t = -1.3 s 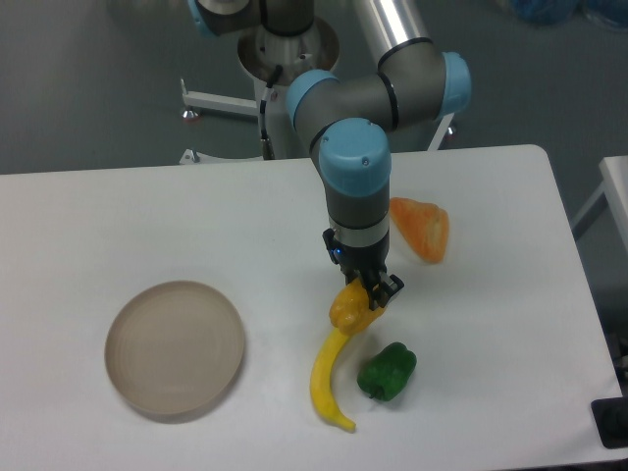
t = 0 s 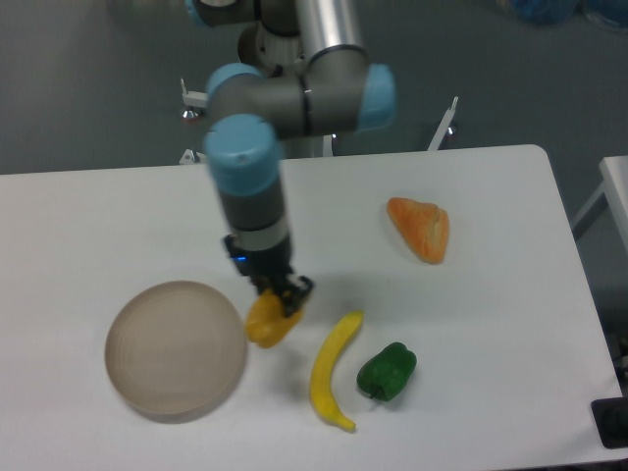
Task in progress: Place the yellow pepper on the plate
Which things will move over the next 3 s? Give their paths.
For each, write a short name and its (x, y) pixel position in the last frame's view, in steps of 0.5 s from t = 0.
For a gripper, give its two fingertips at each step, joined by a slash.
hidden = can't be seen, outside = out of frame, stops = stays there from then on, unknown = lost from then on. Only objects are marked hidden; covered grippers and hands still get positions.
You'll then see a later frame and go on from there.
yellow bell pepper: (272, 319) (202, 328) (177, 332) (172, 334) stops
gripper: (290, 310)/(270, 297) (209, 320)/(188, 308) (192, 323)/(171, 310) (187, 325)/(165, 311) (193, 329)/(154, 304) (235, 325)/(191, 299) (319, 327)/(276, 296)

